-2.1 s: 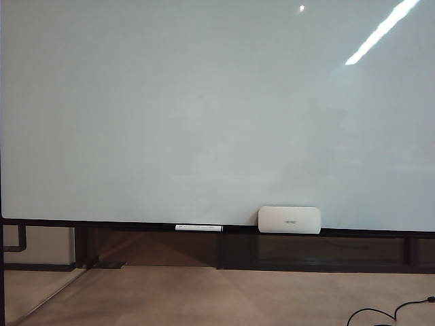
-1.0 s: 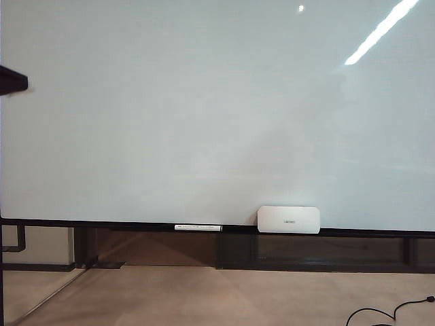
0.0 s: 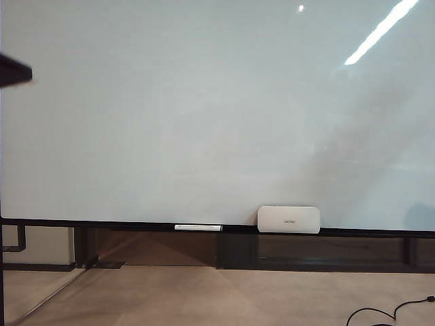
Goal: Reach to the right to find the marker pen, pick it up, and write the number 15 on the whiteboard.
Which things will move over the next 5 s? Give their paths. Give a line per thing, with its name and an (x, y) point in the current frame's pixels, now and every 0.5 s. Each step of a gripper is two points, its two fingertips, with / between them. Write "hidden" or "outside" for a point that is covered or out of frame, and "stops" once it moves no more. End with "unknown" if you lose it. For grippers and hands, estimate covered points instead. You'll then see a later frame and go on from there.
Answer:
robot's left gripper: (24, 67)/(24, 67) (17, 68)/(17, 68) (42, 85)/(42, 85) (87, 97)/(87, 97) (116, 111)/(116, 111) (116, 108)/(116, 108) (118, 109)/(118, 109) (118, 113)/(118, 113) stops

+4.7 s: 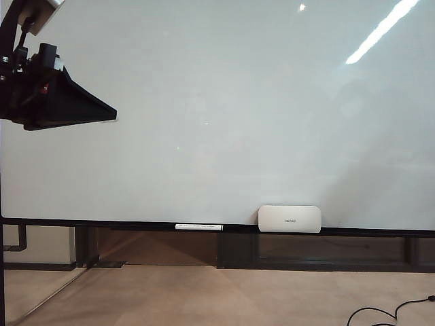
marker pen: hidden hidden hidden hidden hidden hidden hidden hidden (341, 55) (294, 43) (249, 24)
robot's left gripper: (116, 114)/(116, 114) (118, 117)/(118, 117) (119, 113)/(119, 113) (121, 104)/(121, 104) (121, 109)/(121, 109) (127, 107)/(127, 107) (130, 67)/(130, 67) outside outside outside outside
robot's right gripper: outside outside outside outside outside outside outside outside (413, 64)/(419, 65) (303, 39)/(309, 40) (257, 18)/(262, 19)

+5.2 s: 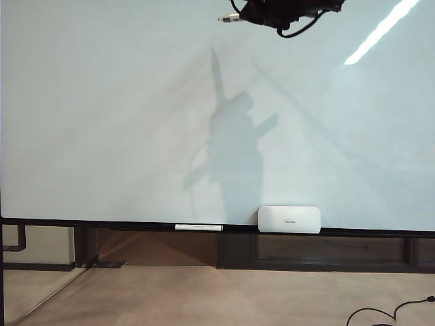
marker pen: (235, 18) (237, 8) (233, 3) (234, 8) (235, 10) (238, 15) (234, 35) (227, 25) (224, 14) (247, 3) (260, 8)
robot's right gripper: (244, 19)/(249, 20) (238, 8)/(243, 9) (236, 4)/(241, 4) (237, 10)/(243, 11) (237, 13)/(242, 13) (242, 13)/(248, 14) (240, 43)/(246, 43) (238, 79)/(243, 79) (232, 22)/(237, 22) (255, 6)/(260, 6) (267, 14)/(273, 13)

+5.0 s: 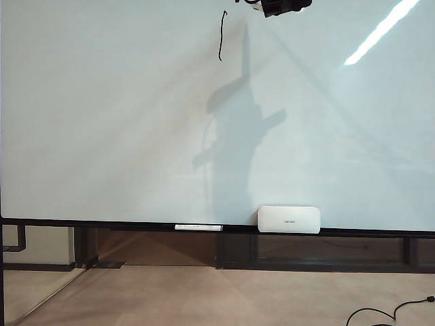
marker pen: (260, 8) (264, 4) (271, 4) (272, 5) (274, 6) (274, 11) (267, 18) (264, 19) stops
robot's right gripper: (267, 14)/(273, 13) (268, 10)/(274, 9) (278, 10)/(283, 9) (277, 12)/(283, 11) (280, 13)/(286, 11) (280, 21)/(286, 20) (273, 27)/(279, 26) (268, 27)/(274, 26) stops

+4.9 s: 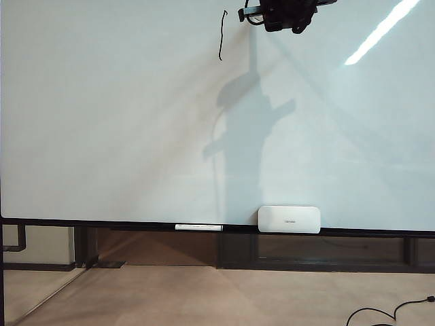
marker pen: (262, 20) (262, 21) (262, 23) (258, 37) (257, 42) (259, 43) (266, 43) hidden hidden hidden hidden
robot's right gripper: (269, 28)/(274, 27) (267, 28)/(273, 28) (267, 31)/(273, 30) (264, 49)/(270, 48) (265, 53)/(270, 52) (267, 53)/(272, 52) (276, 56)/(282, 55) (286, 55)/(291, 53) (288, 63)/(294, 62) (289, 73)/(294, 72) (287, 80)/(293, 78)

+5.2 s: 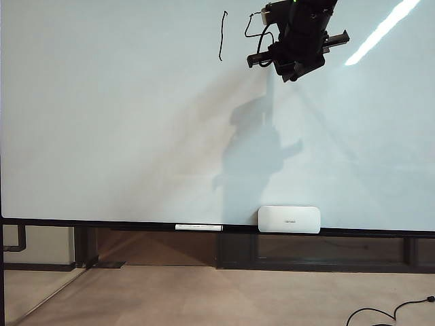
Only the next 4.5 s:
marker pen: hidden (269, 68) (263, 62) (266, 36) hidden hidden hidden hidden hidden hidden
robot's right gripper: (287, 80)/(293, 79) (277, 81)/(282, 80) (268, 80)/(273, 79) (271, 48)/(277, 48) outside outside outside stops

